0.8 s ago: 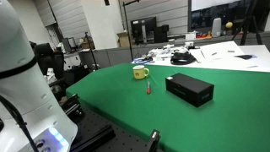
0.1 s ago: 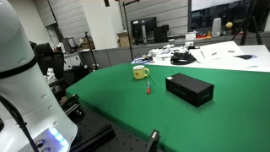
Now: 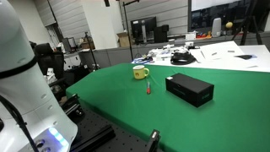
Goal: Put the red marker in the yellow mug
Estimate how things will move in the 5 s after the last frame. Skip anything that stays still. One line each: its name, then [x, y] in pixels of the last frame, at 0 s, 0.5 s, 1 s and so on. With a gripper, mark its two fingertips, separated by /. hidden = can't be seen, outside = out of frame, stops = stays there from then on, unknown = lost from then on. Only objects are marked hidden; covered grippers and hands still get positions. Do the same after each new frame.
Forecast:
gripper: [118, 0]/[109, 6] [121, 1]/[110, 7] [135, 4]/[120, 11] [144, 24]/[128, 27] [144, 24]/[129, 26] [149, 41]/[134, 44] [150, 70]/[136, 71] [151, 76]/[137, 77] [151, 77]/[137, 77] [154, 81]/[140, 82] [153, 86]/[144, 87]

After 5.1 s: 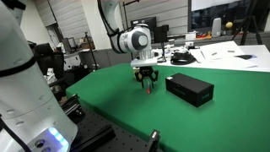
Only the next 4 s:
red marker: [148, 88] [149, 87] [145, 79] [141, 70] [137, 62] [134, 58] [134, 61] [136, 65] [139, 72]
gripper: [153, 87]/[145, 87] [151, 87]/[148, 87] [149, 77]/[146, 77] [143, 69]/[140, 68] [137, 63]/[135, 62] [134, 60]/[132, 59] [134, 64]/[133, 62] [135, 66]/[134, 64] [139, 59]/[134, 53]

